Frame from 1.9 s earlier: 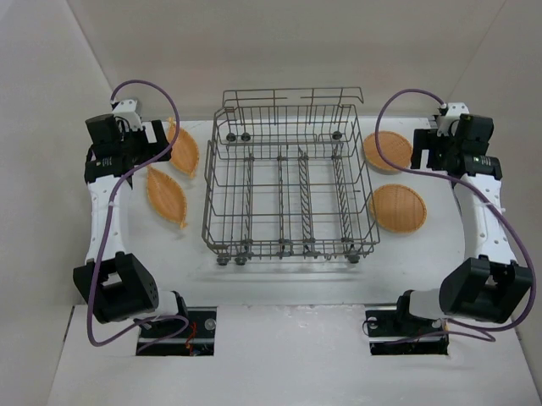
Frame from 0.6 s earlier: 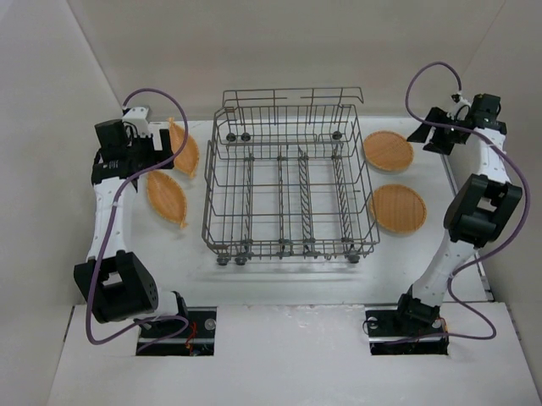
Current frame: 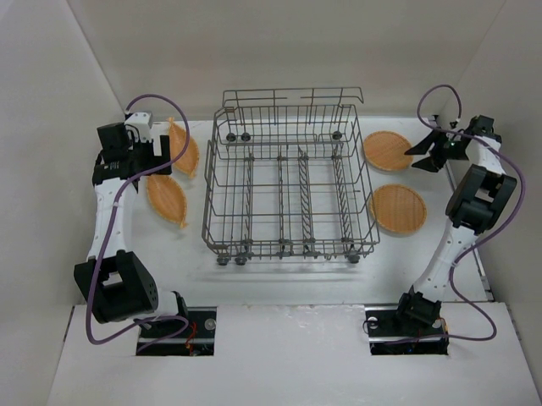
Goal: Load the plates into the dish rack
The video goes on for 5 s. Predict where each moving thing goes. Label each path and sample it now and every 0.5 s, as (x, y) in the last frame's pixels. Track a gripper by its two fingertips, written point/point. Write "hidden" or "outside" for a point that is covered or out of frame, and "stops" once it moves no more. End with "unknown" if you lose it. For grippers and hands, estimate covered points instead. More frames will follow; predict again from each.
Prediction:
round woven plate: (388, 151) (388, 151) (388, 151) (388, 151) (381, 147) (386, 155) (402, 159) (409, 160) (414, 149) (413, 130) (365, 115)
robot's left gripper: (137, 160)/(169, 162) (134, 160)/(167, 162) (124, 160)/(158, 162) (118, 155)/(153, 158) (111, 152)/(147, 155) (121, 154)/(155, 158) (127, 152)/(161, 156) (133, 153)/(166, 158) (138, 159)/(170, 164) (140, 166)/(172, 170) (131, 175)/(163, 177)
robot's right gripper: (406, 154)/(413, 166) (413, 161)/(418, 170) (412, 156)/(416, 163) (408, 152)/(411, 158) (406, 156)/(406, 156) (413, 154)/(413, 154) (425, 150)/(425, 150) (432, 147)/(433, 147) (432, 133)/(432, 133) (432, 105)/(432, 105) (375, 87)/(376, 87)

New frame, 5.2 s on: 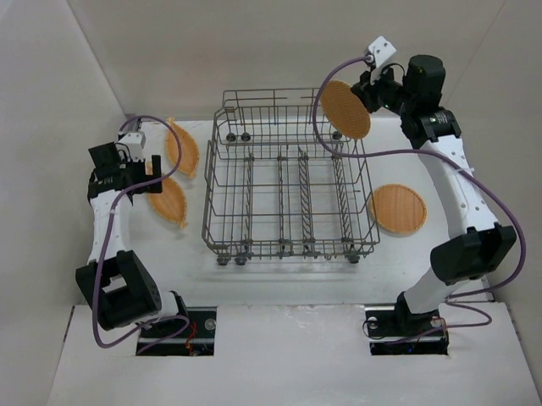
round woven plate: (345, 109) (307, 116) (284, 128) (275, 136) (263, 137) (263, 142) (264, 150) stops
robot's left gripper: (127, 180)/(160, 182) (120, 191)/(153, 190) (122, 192)/(154, 191) (120, 194)/(152, 192) (113, 198)/(146, 194) (111, 200)/(143, 195) (109, 200)/(141, 195) (107, 195)/(139, 191) (107, 195)/(139, 190) (110, 193)/(142, 189) (120, 195)/(151, 192)
robot's right gripper: (352, 87)/(353, 86) (309, 96)/(309, 95) (285, 112)/(285, 111) (275, 120)/(275, 120) (263, 122)/(263, 121) (261, 126)/(261, 125) (261, 135)/(261, 134) (263, 144)/(263, 141) (269, 148)/(269, 137) (277, 140)/(283, 114) (323, 103)/(341, 76)

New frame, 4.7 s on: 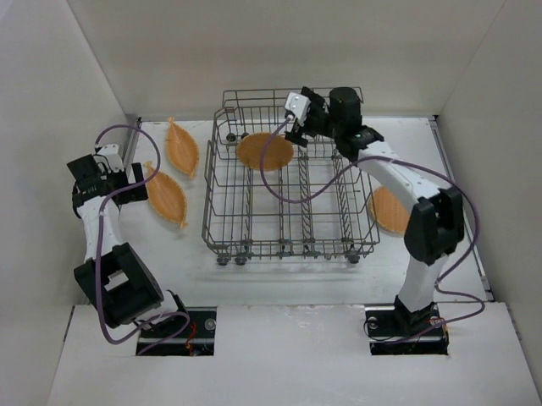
round woven plate: (397, 208) (397, 208) (397, 208) (397, 208) (397, 208) (395, 206) (390, 205) (405, 194) (412, 163) (358, 141) (298, 131)
robot's left gripper: (115, 194)/(146, 190) (122, 194)/(154, 192) (129, 187)/(160, 187) (127, 196)/(156, 191) (124, 197)/(151, 189) stops
robot's right gripper: (285, 130)/(295, 102) (387, 124)/(412, 109) (419, 199)/(435, 208) (417, 206)/(432, 216) (420, 208)/(434, 218) (417, 210)/(428, 216) (413, 210)/(417, 212) (435, 191)/(435, 191) (439, 167)/(439, 167) (403, 105)/(403, 105) (316, 119)/(316, 119)

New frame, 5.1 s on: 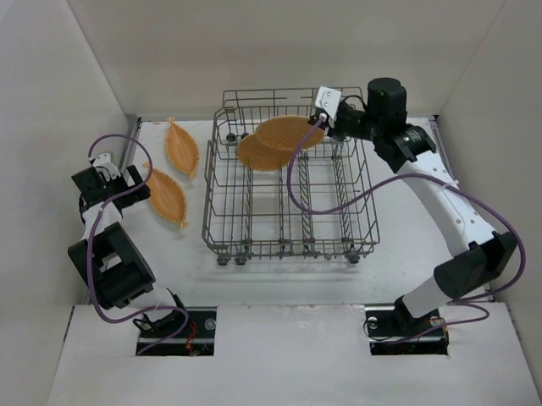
round woven plate: (290, 133) (270, 150) (264, 153) (264, 152) (265, 157) stops
robot's left gripper: (121, 198)/(148, 188) (119, 199)/(146, 188) (118, 199)/(145, 188) (118, 199)/(145, 188) (118, 199)/(145, 189) (118, 199)/(145, 189) (118, 199)/(145, 189) (117, 200)/(145, 189) (128, 200)/(157, 190) (143, 209)/(153, 199) (145, 207)/(152, 197)
robot's right gripper: (309, 119)/(309, 119) (282, 137)/(282, 137) (278, 138)/(278, 138) (277, 137)/(277, 137) (277, 146)/(277, 146) (277, 158)/(283, 142) (286, 141)/(298, 118) (370, 133)/(396, 117) (415, 181)/(442, 182) (418, 181)/(444, 184) (416, 184)/(442, 187)

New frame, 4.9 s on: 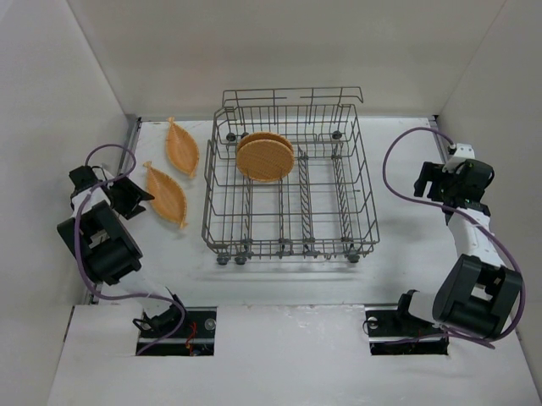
leaf-shaped woven plate: (166, 195) (166, 195) (167, 191) (136, 172) (149, 150) (197, 141) (239, 145) (276, 154) (269, 165) (275, 167) (278, 167)
robot's left gripper: (145, 207)/(152, 197) (147, 207)/(153, 199) (153, 199)/(155, 197) (130, 184)/(132, 183) (123, 134)/(126, 135) (212, 131)/(214, 133) (253, 124)/(253, 127) (271, 145)/(272, 148) (265, 160)/(265, 163) (274, 158)/(274, 161) (279, 155)/(278, 158)

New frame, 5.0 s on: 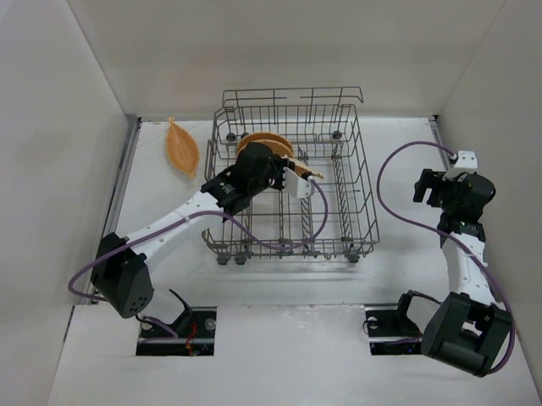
leaf-shaped woven plate: (278, 167) (275, 172) (272, 177) (270, 181) stops
leaf-shaped woven plate: (182, 149) (182, 149) (182, 149) (182, 149) (182, 149) (182, 149) (182, 149) (182, 149) (182, 149) (188, 148) (160, 139)
robot's left gripper: (278, 155)/(278, 158) (275, 159)/(275, 162) (275, 166)/(275, 168) (275, 168)/(275, 180) (262, 141)/(267, 169) (138, 92)/(176, 106) (147, 160)/(162, 154) (159, 159)/(169, 152) (168, 162)/(175, 155) (178, 152)/(179, 151) (153, 145)/(154, 144)

